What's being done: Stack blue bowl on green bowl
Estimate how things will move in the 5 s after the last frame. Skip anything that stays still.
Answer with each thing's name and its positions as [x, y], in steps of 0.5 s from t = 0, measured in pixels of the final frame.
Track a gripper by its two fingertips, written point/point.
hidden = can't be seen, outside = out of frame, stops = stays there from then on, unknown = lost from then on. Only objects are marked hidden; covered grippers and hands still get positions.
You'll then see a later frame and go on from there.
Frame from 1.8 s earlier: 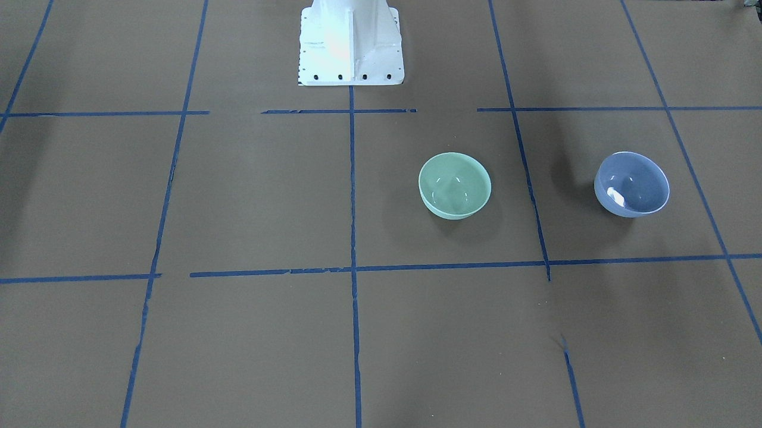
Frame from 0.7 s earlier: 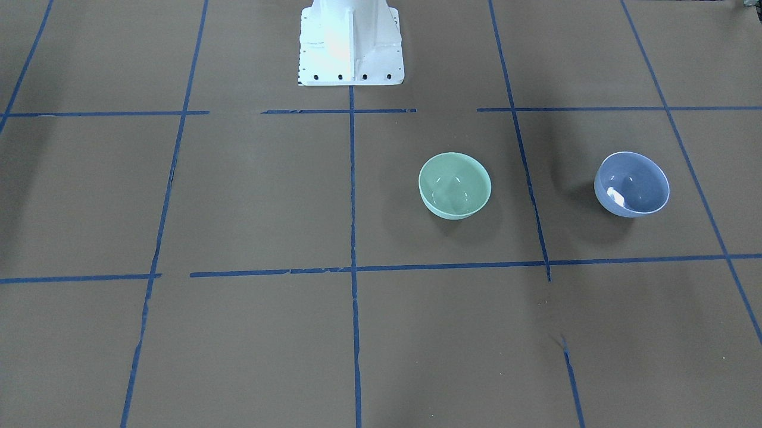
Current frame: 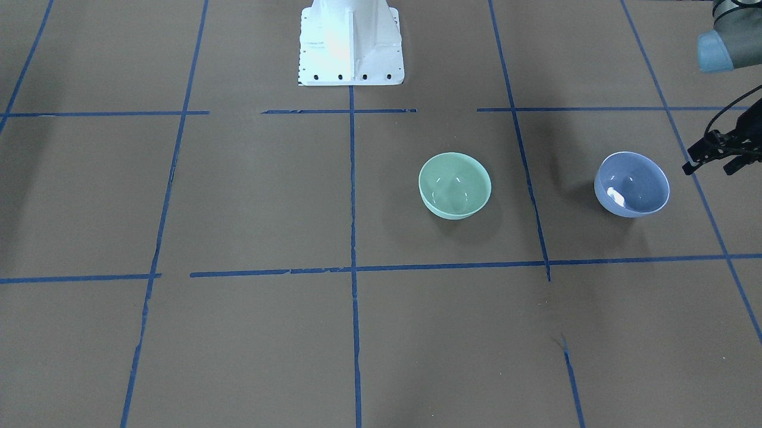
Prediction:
blue bowl: [631, 185] [631, 185] [631, 185] [634, 173] [637, 156] [623, 145] [563, 151] [502, 156] [468, 163] [463, 170] [459, 177]
robot's left gripper: [725, 172]/[686, 171] [690, 177]/[653, 178] [678, 181]/[645, 181] [661, 184]/[648, 184] [646, 167]/[645, 167] [677, 138]/[675, 137] [631, 116]/[629, 116] [521, 143]/[520, 143] [496, 157]/[495, 157] [492, 158]/[490, 158] [502, 160]/[478, 162]

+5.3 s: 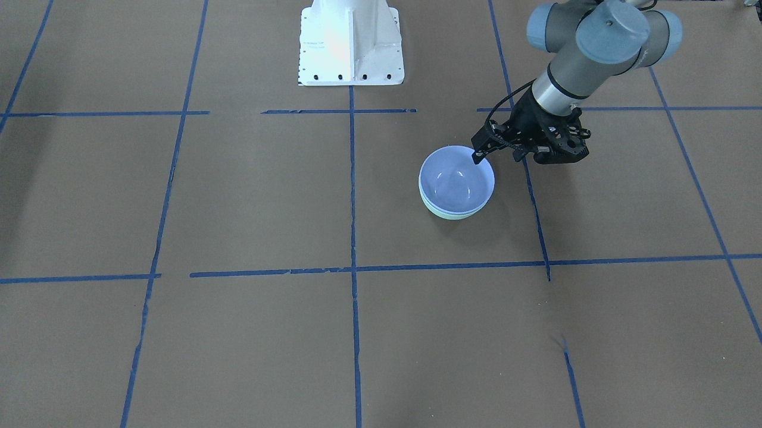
robot's left gripper: [514, 157]/[477, 158] [600, 174]/[557, 169] [714, 174]/[663, 165] outside/[737, 160] outside outside outside stops

